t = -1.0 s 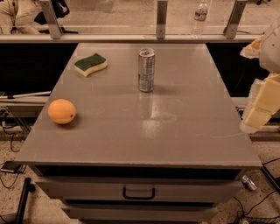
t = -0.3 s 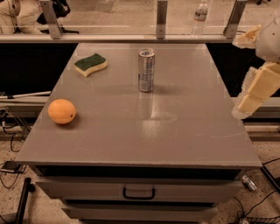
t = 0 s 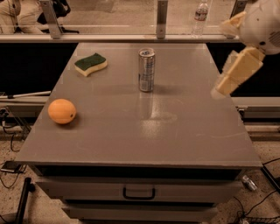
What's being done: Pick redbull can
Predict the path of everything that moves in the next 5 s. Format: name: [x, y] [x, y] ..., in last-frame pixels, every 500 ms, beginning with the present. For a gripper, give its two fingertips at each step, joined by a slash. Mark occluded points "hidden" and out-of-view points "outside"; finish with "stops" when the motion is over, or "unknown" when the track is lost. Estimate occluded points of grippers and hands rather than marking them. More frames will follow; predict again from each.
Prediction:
robot gripper: [216, 94]/[222, 27] [182, 73]/[195, 12] [161, 65]/[173, 9] [150, 66]/[161, 15] [151, 72]/[159, 23] [152, 78]/[158, 31] [150, 82]/[155, 37] [148, 84]/[152, 41] [145, 87]/[150, 45] [145, 88]/[151, 49] [145, 91]/[151, 54]

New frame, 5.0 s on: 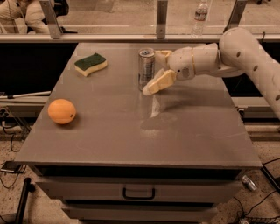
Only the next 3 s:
silver Red Bull can: [147, 70] [147, 70] [147, 70] [145, 71] [143, 73] [142, 68] [139, 55]
robot gripper: [145, 91]/[151, 54] [145, 95]/[151, 59] [143, 97]/[151, 61] [137, 90]/[147, 65] [134, 84]/[143, 67] [133, 79]/[143, 63] [129, 66]/[140, 49]

